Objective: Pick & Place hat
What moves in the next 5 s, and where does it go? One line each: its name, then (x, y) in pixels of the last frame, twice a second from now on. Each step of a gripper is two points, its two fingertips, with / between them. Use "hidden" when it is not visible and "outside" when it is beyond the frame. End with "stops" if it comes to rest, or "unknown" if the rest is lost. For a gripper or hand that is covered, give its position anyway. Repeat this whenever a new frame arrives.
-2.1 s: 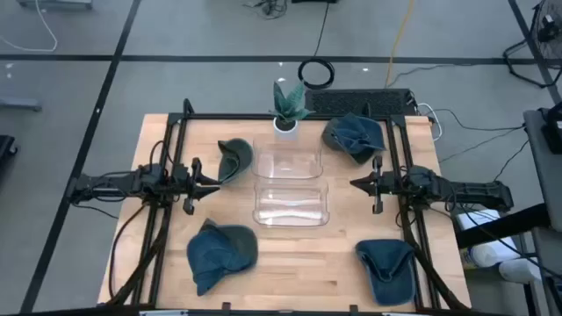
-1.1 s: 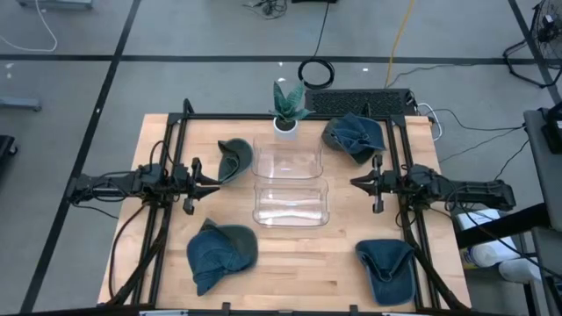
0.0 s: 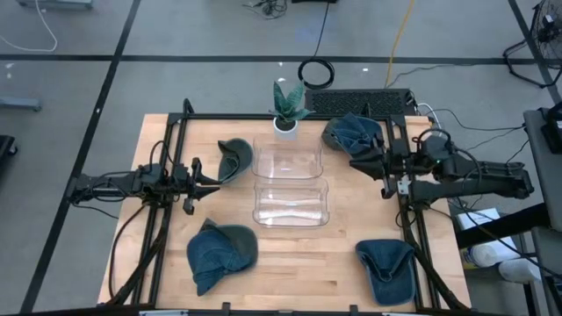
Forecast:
robot's right gripper: (350, 163)/(349, 162) (341, 156)/(341, 148) (342, 163)/(344, 152) (349, 197)/(350, 191) (368, 239)/(371, 235) (374, 293)/(378, 289) (361, 305)/(368, 304) (368, 272)/(374, 269) (361, 270)/(368, 267) (365, 281)/(372, 279) (369, 283)/(377, 282)

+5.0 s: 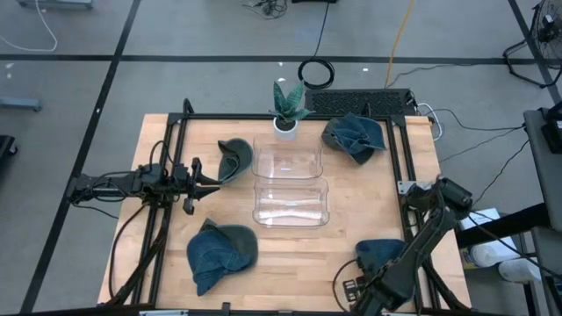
blue cap: (387, 269) (387, 269) (387, 269) (380, 249) (370, 210) (365, 167) (351, 142) (321, 145) (290, 147) (283, 158) (276, 168)
robot's right gripper: (369, 283)/(377, 282) (372, 275)/(379, 274) (374, 274)/(374, 274) (369, 262)/(369, 262) (363, 217)/(363, 217) (363, 182)/(363, 182) (368, 146)/(368, 146) (336, 145)/(336, 145) (310, 164)/(310, 164) (314, 183)/(314, 183) (301, 187)/(301, 187)

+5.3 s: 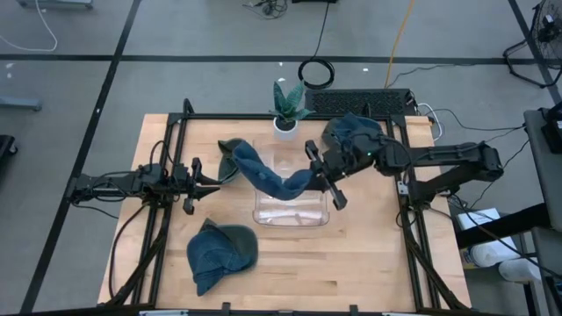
blue cap: (272, 175) (272, 168) (271, 164) (272, 166) (276, 170) (282, 179) (284, 183) (286, 190) (286, 194) (284, 195) (289, 184)
robot's left gripper: (221, 185)/(220, 189) (220, 183)/(219, 188) (219, 181)/(218, 186) (213, 162)/(210, 178) (210, 141)/(209, 161) (230, 134)/(229, 155) (261, 151)/(257, 169) (278, 162)/(275, 178) (286, 173)/(283, 186) (282, 183)/(281, 185) (280, 177)/(280, 178)
robot's right gripper: (293, 186)/(293, 186) (291, 177)/(291, 177) (290, 176)/(290, 176) (291, 176)/(291, 176) (296, 179)/(296, 179) (302, 187)/(302, 187) (304, 190)/(304, 190) (305, 200)/(305, 200) (305, 200)/(305, 200) (305, 200)/(305, 200) (303, 194)/(300, 190)

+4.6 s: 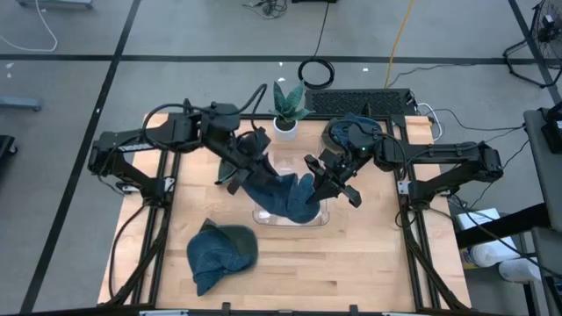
blue cap: (284, 195) (290, 182) (298, 162) (281, 136) (269, 117) (270, 112) (276, 133) (287, 148) (288, 151) (287, 154) (285, 157)
robot's left gripper: (280, 184)/(280, 185) (279, 173)/(278, 175) (272, 146)/(272, 147) (274, 118)/(274, 119) (271, 94)/(272, 95) (273, 92)/(274, 92) (283, 112)/(284, 112) (297, 126)/(299, 126) (299, 130)/(300, 130) (296, 139)/(297, 138) (291, 147)/(292, 147)
robot's right gripper: (305, 200)/(305, 200) (305, 190)/(301, 185) (327, 163)/(322, 155) (338, 126)/(337, 117) (337, 105)/(340, 97) (338, 103)/(342, 95) (337, 104)/(342, 95) (337, 104)/(342, 95) (337, 104)/(342, 95) (337, 104)/(342, 95) (332, 111)/(336, 102)

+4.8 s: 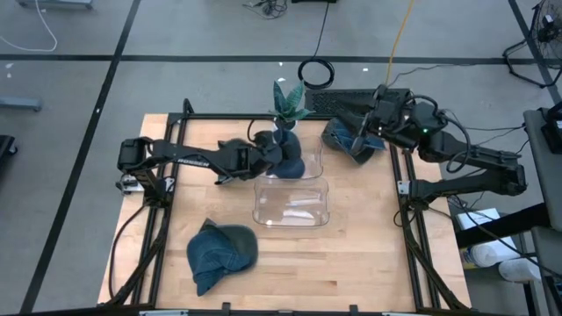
blue cap: (284, 156) (287, 157) (289, 158) (291, 157) (293, 157) (283, 155) (273, 154) stops
robot's left gripper: (293, 145)/(294, 145) (293, 150)/(294, 149) (291, 152)/(292, 152) (290, 153)/(291, 153) (296, 148)/(301, 146) (291, 134)/(300, 130) (280, 142)/(288, 139) (270, 151)/(279, 150) (263, 133)/(269, 132) (283, 150)/(284, 149) (271, 154)/(271, 154)
robot's right gripper: (333, 109)/(337, 100) (330, 114)/(334, 105) (330, 115)/(333, 106) (330, 115)/(333, 106) (329, 115)/(333, 106) (330, 115)/(333, 106) (330, 114)/(333, 106) (330, 115)/(333, 106) (329, 115)/(333, 106) (329, 115)/(333, 106) (328, 119)/(331, 111)

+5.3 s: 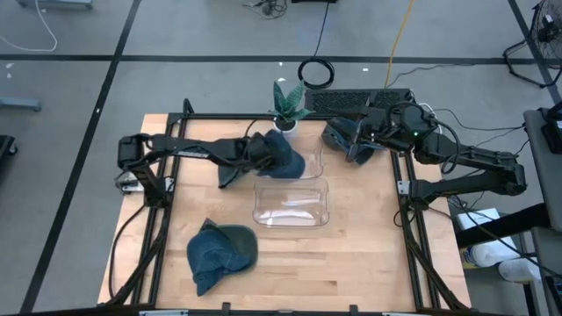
robot's left gripper: (277, 162)/(278, 162) (282, 167)/(282, 167) (282, 156)/(283, 156) (289, 142)/(291, 143) (282, 143)/(283, 151) (255, 141)/(252, 156) (242, 141)/(239, 155) stops
robot's right gripper: (328, 119)/(331, 110) (328, 119)/(331, 111) (328, 119)/(331, 111) (328, 119)/(331, 110) (326, 125)/(330, 116) (331, 141)/(337, 128) (358, 143)/(366, 130) (372, 154)/(380, 141) (370, 138)/(378, 124) (369, 149)/(376, 136) (367, 153)/(373, 140)

